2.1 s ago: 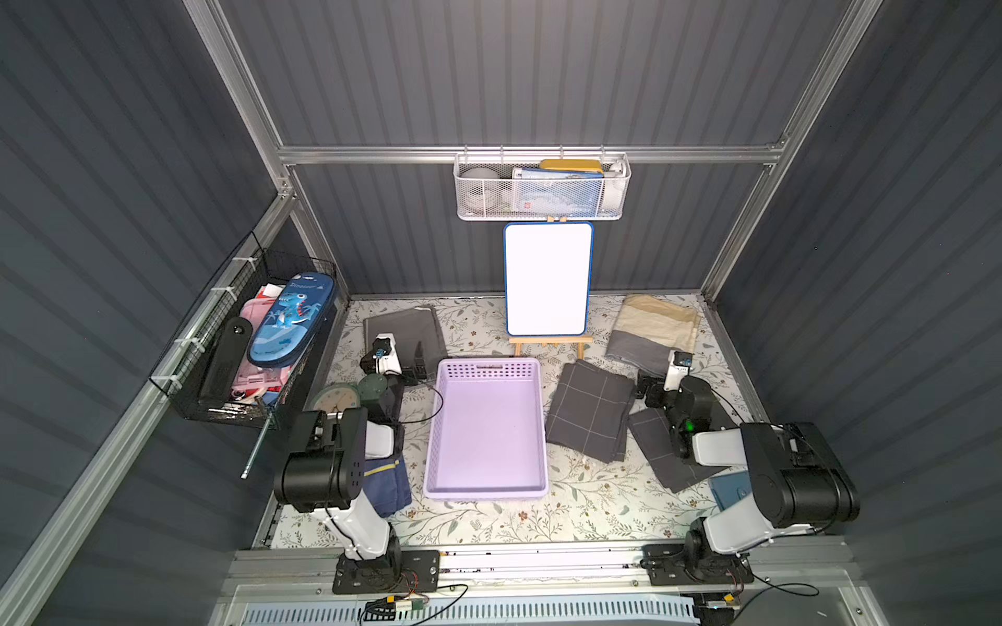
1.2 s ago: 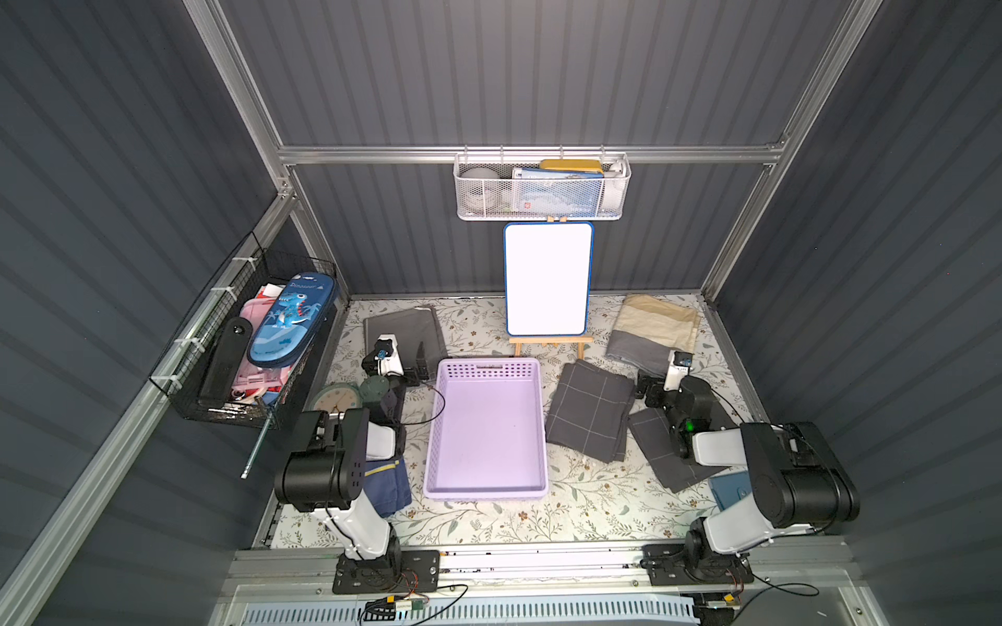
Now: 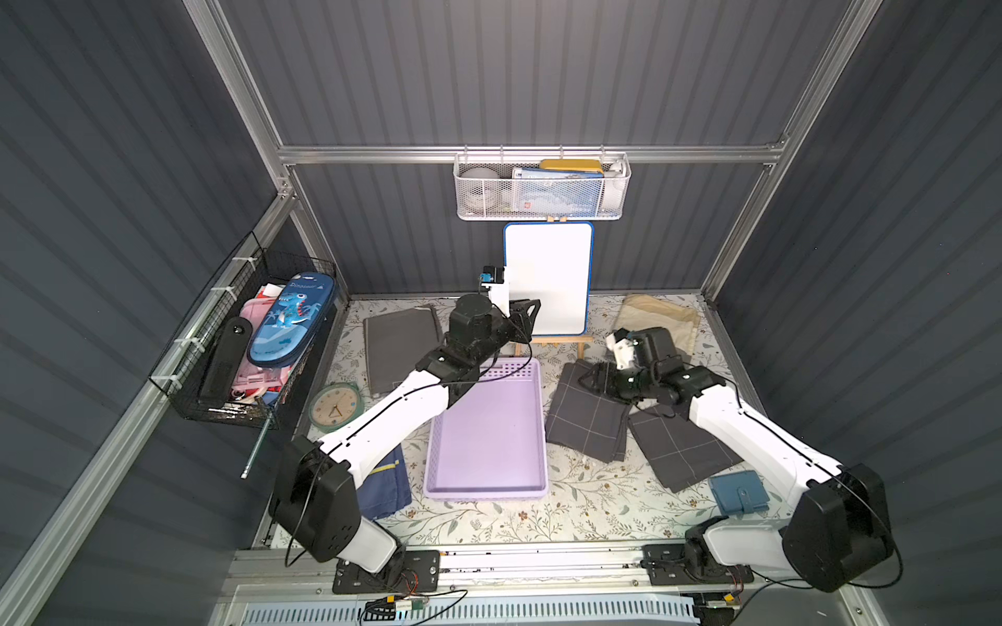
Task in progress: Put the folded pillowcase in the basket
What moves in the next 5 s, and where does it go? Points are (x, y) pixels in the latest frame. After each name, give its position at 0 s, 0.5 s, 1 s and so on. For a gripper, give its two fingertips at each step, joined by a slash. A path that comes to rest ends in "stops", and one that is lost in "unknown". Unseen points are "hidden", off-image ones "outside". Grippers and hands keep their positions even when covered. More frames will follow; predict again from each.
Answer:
lilac plastic basket: (487, 427) (486, 427) (476, 427) (463, 427) stops
dark grey checked pillowcase: (590, 410) (590, 410) (590, 410) (590, 410) (590, 410) (590, 410) (590, 410) (588, 409) (586, 409) (578, 406) (563, 406)
robot's left gripper: (529, 301)/(537, 302) (502, 341)/(517, 336) (485, 350)/(501, 344) (488, 353)/(505, 348) (570, 392)/(587, 390) (560, 403)/(581, 399) (538, 428)/(560, 423) (544, 432)/(557, 430) (553, 424)/(554, 424) (567, 406)/(569, 406) (538, 395)/(540, 394)
robot's right gripper: (579, 383)/(595, 387) (538, 443)/(557, 442) (504, 439)/(523, 438) (523, 425)/(545, 423) (622, 392)/(642, 399) (619, 383)/(641, 388) (615, 387)/(638, 393) (614, 387)/(633, 392) (617, 387)/(619, 388) (611, 373)/(613, 374) (566, 365)/(568, 365)

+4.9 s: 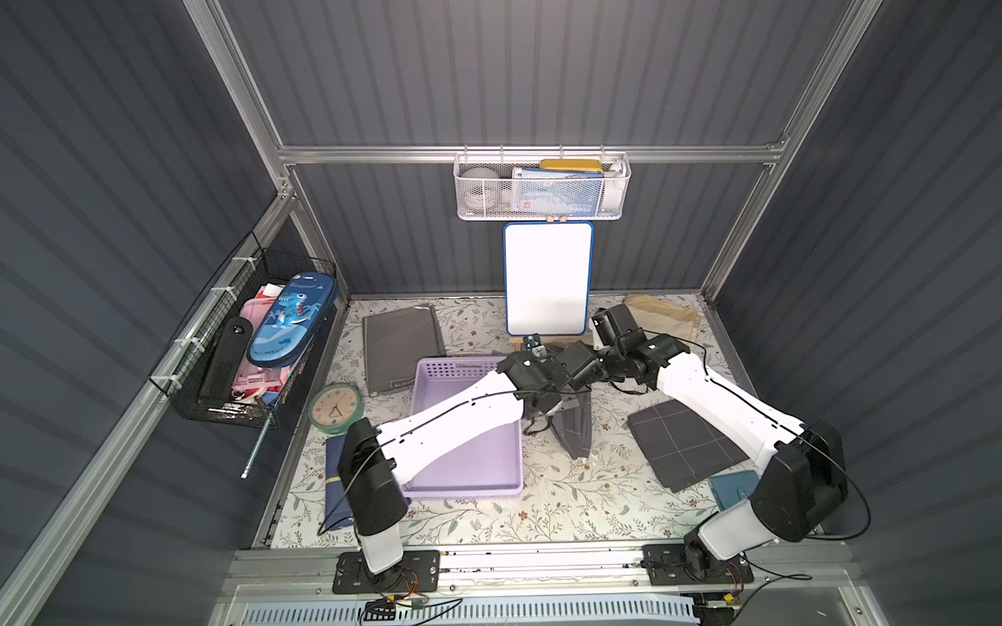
dark grey checked pillowcase: (570, 404) (534, 416) (499, 428) (478, 435) stops
dark grey checked pillowcase: (690, 440) (690, 440) (690, 440) (690, 440) (690, 440) (690, 440) (690, 440) (690, 440) (690, 440) (669, 430) (617, 440)
robot's left gripper: (548, 393)/(550, 393) (477, 419)/(479, 418) (448, 427)/(450, 426) (442, 446)/(444, 446) (425, 465)/(457, 443) (431, 440)/(467, 414) (437, 424)/(473, 402) (572, 382)/(572, 382) (579, 397)/(588, 397) (574, 391)/(585, 392) (568, 397)/(579, 398)
robot's right gripper: (578, 367)/(580, 367) (515, 373)/(517, 373) (487, 393)/(489, 393) (490, 398)/(491, 398) (500, 394)/(502, 394) (487, 391)/(509, 390) (522, 381)/(548, 378) (671, 407)/(671, 407) (693, 418)/(693, 418) (658, 413)/(658, 413) (609, 422)/(609, 422)

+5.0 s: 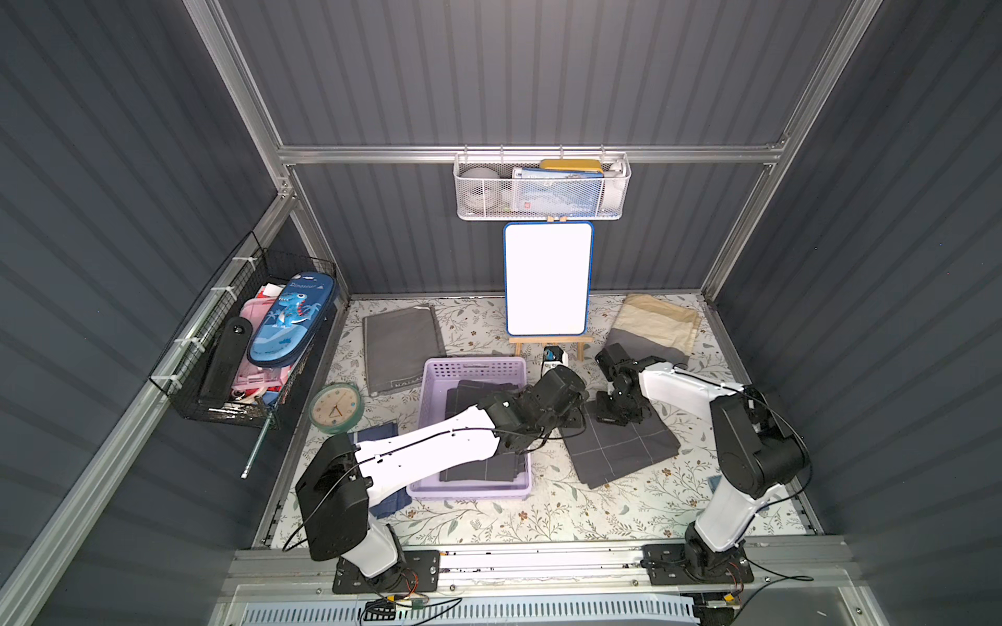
robot's left gripper: (568, 397)/(579, 398) (570, 401)/(580, 401) (583, 402)/(594, 403) (591, 418)/(598, 419) (601, 460)/(608, 461) (610, 445)/(634, 451) (616, 427)/(632, 430) (599, 420)/(614, 419) (581, 412)/(613, 410) (555, 465)/(588, 465) (549, 462)/(577, 459)
robot's right gripper: (609, 422)/(609, 422) (670, 428)/(670, 428) (666, 437)/(666, 437) (666, 432)/(666, 432) (653, 409)/(653, 409) (665, 393)/(665, 393) (692, 408)/(692, 408) (666, 403)/(680, 413) (641, 413)/(655, 421) stops

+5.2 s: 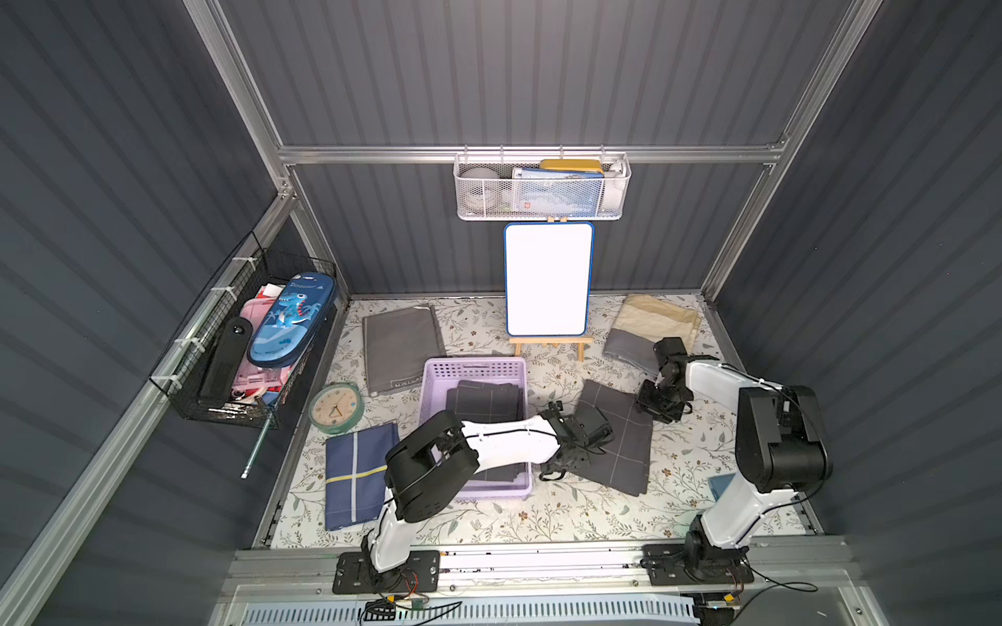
dark grey checked pillowcase: (609, 438) (603, 435) (587, 428) (542, 421) (499, 425) (489, 430) (483, 431) stops
beige and grey pillowcase: (653, 336) (653, 336) (653, 336) (653, 336) (653, 336) (653, 336) (653, 336) (653, 336) (653, 336) (653, 336) (647, 361)
robot's left gripper: (555, 459)/(577, 457) (570, 450)/(571, 450) (572, 420)/(573, 420) (513, 415)/(514, 414) (468, 415)/(469, 415) (461, 438)/(462, 437) (444, 445)/(473, 428) (479, 408)/(483, 406) (515, 403)/(515, 403) (525, 387)/(525, 387) (586, 370)/(586, 370)
robot's right gripper: (640, 412)/(652, 417) (640, 412)/(642, 413) (616, 393)/(618, 393) (547, 381)/(549, 381) (500, 392)/(502, 392) (503, 394)/(504, 394) (498, 389)/(518, 388) (567, 364)/(572, 364) (611, 378)/(620, 381) (640, 366)/(640, 366) (647, 355)/(647, 355)

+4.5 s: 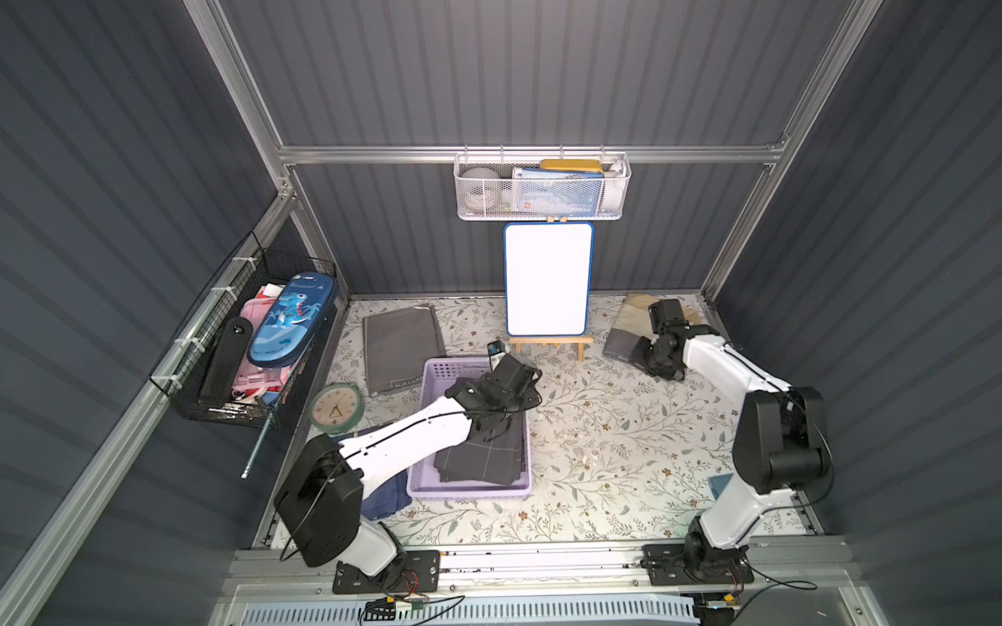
beige and grey pillowcase: (653, 336) (647, 361) (637, 390) (630, 410) (631, 410) (631, 410) (631, 410) (627, 408) (617, 398) (587, 396) (536, 402)
robot's left gripper: (525, 387)/(525, 387) (586, 370)/(586, 370) (589, 375)/(590, 376) (592, 390)/(604, 391) (576, 403)/(597, 403) (569, 421)/(588, 422) (576, 421)/(580, 421) (575, 418)/(576, 418) (578, 394)/(579, 394) (560, 377)/(561, 377) (501, 405)/(502, 405)
robot's right gripper: (640, 366)/(640, 366) (647, 355)/(647, 355) (627, 425)/(627, 425) (654, 407)/(661, 411) (678, 392)/(697, 407) (679, 390)/(699, 406) (670, 388)/(689, 404) (672, 395)/(672, 395) (655, 377)/(656, 378) (624, 362)/(625, 362) (538, 367)/(538, 367)

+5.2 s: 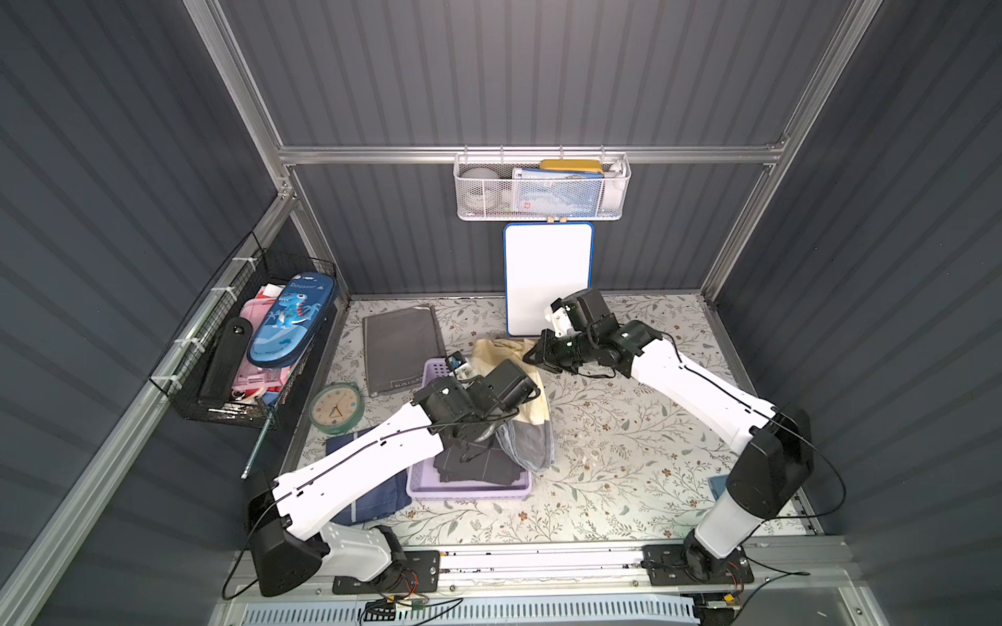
lilac plastic basket: (471, 427) (471, 427) (471, 427) (471, 427) (471, 427) (471, 427) (478, 427) (565, 435) (586, 431) (595, 429) (595, 429)
beige and grey pillowcase: (514, 404) (504, 416) (494, 422) (484, 428) (478, 430) (478, 430) (482, 430) (567, 435) (587, 432) (595, 430) (595, 430)
robot's left gripper: (492, 403)/(493, 402) (469, 406)/(470, 405) (448, 426)/(449, 425) (446, 430)/(447, 430) (433, 443)/(461, 420) (437, 422)/(468, 399) (454, 404)/(486, 385) (529, 362)/(558, 368) (480, 330)/(502, 326) (429, 346)/(452, 332) (427, 362)/(448, 347)
robot's right gripper: (524, 360)/(525, 360) (484, 388)/(484, 388) (492, 374)/(493, 374) (513, 387)/(514, 387) (504, 381)/(520, 385) (520, 382)/(538, 383) (531, 430)/(535, 429) (613, 428)/(620, 428) (641, 424)/(655, 424) (640, 404)/(663, 406) (619, 394)/(636, 396)

